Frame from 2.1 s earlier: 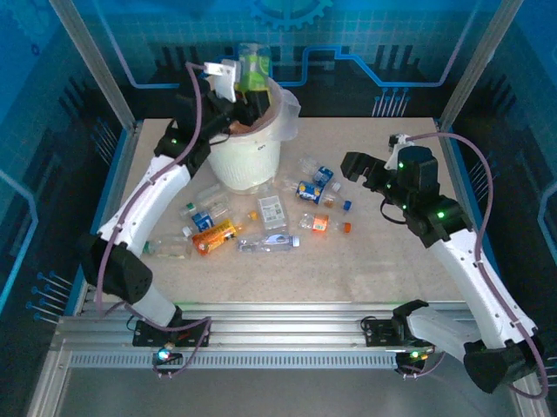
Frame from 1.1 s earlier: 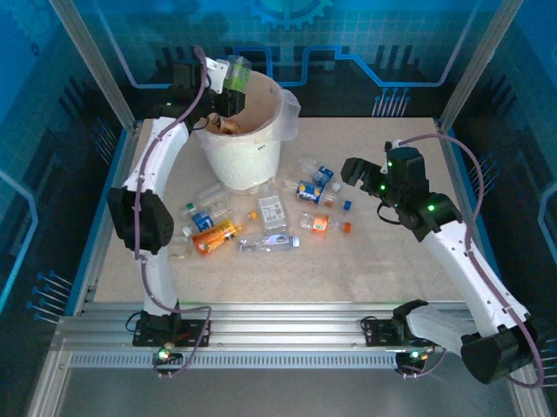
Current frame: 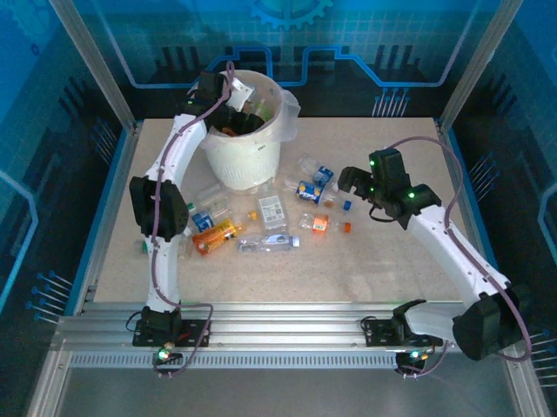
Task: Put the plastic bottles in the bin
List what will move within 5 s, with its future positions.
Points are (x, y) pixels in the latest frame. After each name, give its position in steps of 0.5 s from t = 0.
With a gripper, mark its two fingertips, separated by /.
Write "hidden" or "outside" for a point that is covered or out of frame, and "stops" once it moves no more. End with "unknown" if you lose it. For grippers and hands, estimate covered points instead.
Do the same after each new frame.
clear bottle with green neck band: (165, 248) (165, 248) (165, 248) (165, 248) (165, 248) (165, 248) (165, 248) (165, 248) (166, 246) (151, 217) (159, 158)
robot's left gripper: (246, 118)/(262, 126) (243, 117)/(264, 127) (228, 89)/(255, 101) (196, 130)/(227, 132) (167, 215)/(193, 197) (159, 255)/(178, 229) (155, 253)/(169, 224) (158, 256)/(169, 229) (159, 255)/(166, 237) (148, 232)/(156, 215) (141, 161)/(156, 147)
robot's right gripper: (347, 179)/(377, 190) (335, 197)/(365, 202) (321, 209)/(351, 207) (320, 207)/(350, 204) (333, 203)/(364, 203) (335, 206)/(366, 206) (336, 204)/(367, 205) (336, 205)/(367, 206) (337, 204)/(368, 205) (339, 202)/(371, 204) (340, 199)/(372, 203)

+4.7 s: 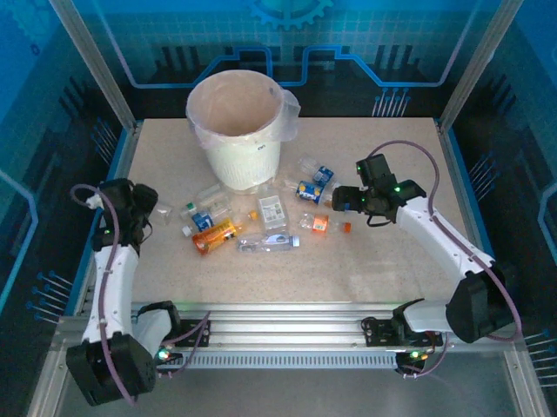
clear bottle with green neck band: (144, 206) (169, 127) (212, 73) (234, 87) (241, 101) (240, 114) hidden hidden hidden hidden hidden
robot's left gripper: (136, 210)/(146, 193) (160, 126)/(177, 115) (201, 68)/(220, 64) (229, 80)/(246, 80) (235, 98)/(252, 98) (237, 108)/(255, 109) (233, 101)/(260, 103) (222, 87)/(252, 88) (207, 113)/(237, 112) (192, 119)/(224, 116) (190, 122)/(222, 118)
robot's right gripper: (340, 201)/(371, 204) (342, 199)/(373, 204) (343, 198)/(375, 205) (346, 199)/(377, 209) (345, 202)/(376, 212) (338, 207)/(368, 216) (329, 206)/(358, 210) (320, 216)/(347, 216) (316, 213)/(342, 212) (313, 219)/(339, 216) (312, 233)/(338, 228)

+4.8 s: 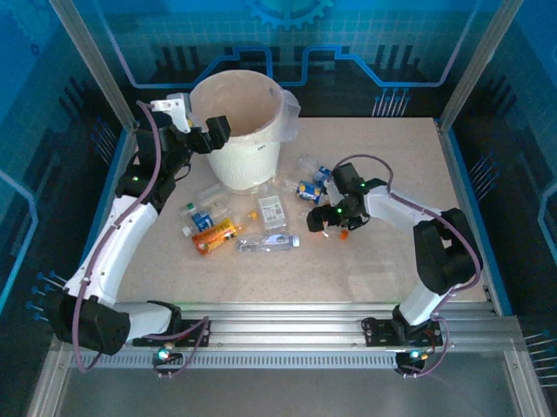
clear bottle with orange label and cap: (322, 226) (321, 224) (320, 223) (318, 217) (316, 200) (305, 178) (301, 170) (294, 163) (285, 156) (269, 136) (234, 81)
robot's left gripper: (191, 122)/(223, 118) (190, 123)/(222, 119) (189, 124)/(221, 119) (188, 123)/(220, 119) (207, 128)/(234, 126) (246, 142)/(261, 149) (286, 160)/(295, 171) (299, 159)/(304, 167) (301, 159)/(304, 164) (264, 122)/(273, 128) (224, 69)/(239, 72)
robot's right gripper: (313, 227)/(339, 223) (313, 235)/(339, 229) (315, 238)/(335, 232) (316, 239)/(329, 234) (314, 217)/(327, 212) (300, 193)/(312, 186) (293, 186)/(303, 179) (289, 186)/(299, 179) (282, 191)/(300, 176) (288, 194)/(313, 176) (297, 193)/(325, 179)

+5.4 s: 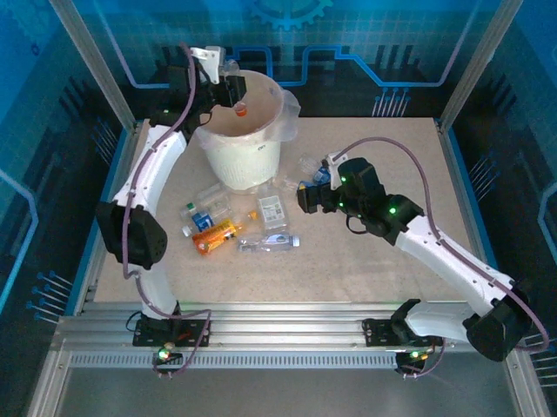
clear bottle with orange label and cap: (234, 87) (235, 99) (235, 111) (237, 121) (240, 123) (243, 125) stops
blue-label bottle with white cap: (319, 172) (319, 172) (319, 172) (319, 172) (320, 173) (321, 173) (323, 174) (328, 170) (333, 164) (338, 158) (332, 150)
robot's left gripper: (228, 79)/(242, 81) (234, 103)/(247, 104) (233, 108)/(248, 111) (225, 109)/(252, 113) (212, 89)/(242, 92) (209, 101)/(238, 102) (206, 99)/(235, 100) (207, 100)/(236, 101) (207, 100)/(236, 100) (212, 103)/(239, 103) (233, 113)/(258, 114)
robot's right gripper: (303, 192)/(334, 182) (304, 192)/(336, 185) (312, 196)/(343, 190) (325, 179)/(354, 180) (315, 170)/(341, 165) (310, 174)/(335, 168) (310, 177)/(333, 172) (314, 179)/(336, 176) (321, 183)/(339, 181) (328, 179)/(343, 177) (329, 157)/(346, 154)

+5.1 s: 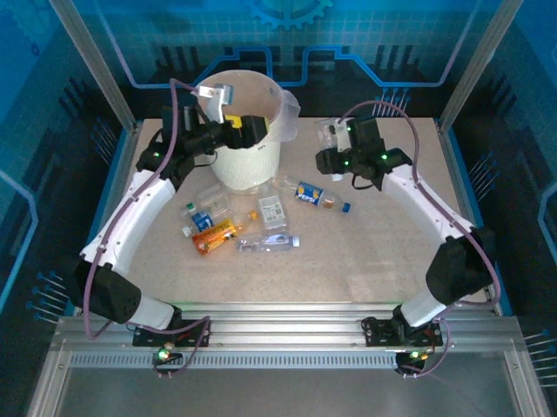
blue-label bottle with white cap: (330, 149) (304, 158) (294, 158) (290, 158) (290, 160) (265, 136) (237, 90) (232, 90) (233, 103) (234, 116) (236, 129)
robot's left gripper: (243, 120)/(267, 122) (270, 137)/(289, 144) (285, 141)/(298, 151) (292, 144)/(300, 151) (293, 147)/(298, 152) (264, 119)/(274, 123) (223, 69)/(239, 71) (223, 76)/(240, 78) (226, 91)/(242, 93) (221, 96)/(248, 100) (211, 87)/(241, 90)
robot's right gripper: (321, 160)/(338, 156) (293, 174)/(307, 167) (281, 175)/(295, 167) (276, 174)/(288, 166) (272, 178)/(295, 164) (302, 174)/(333, 164) (334, 172)/(368, 168) (326, 175)/(353, 167) (318, 189)/(340, 174) (315, 198)/(334, 182) (315, 204)/(334, 189)

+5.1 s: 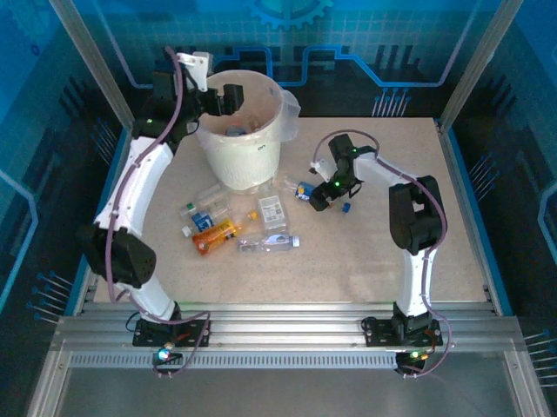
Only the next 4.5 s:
blue-label bottle with blue cap: (314, 195) (312, 198) (311, 202) (318, 201) (330, 182) (323, 171) (317, 169) (313, 169) (311, 171) (307, 165)
robot's left gripper: (207, 85)/(238, 89) (200, 104)/(231, 106) (199, 106)/(229, 107) (202, 110)/(231, 109) (223, 123)/(248, 120) (274, 136)/(293, 137) (293, 137)/(306, 137) (301, 137)/(307, 136) stops
robot's right gripper: (315, 205)/(334, 191) (315, 217)/(332, 203) (315, 217)/(326, 208) (325, 222)/(337, 214) (331, 202)/(346, 195) (320, 192)/(333, 184) (312, 192)/(324, 183) (308, 193)/(321, 184) (307, 194)/(321, 184) (306, 194)/(330, 177)

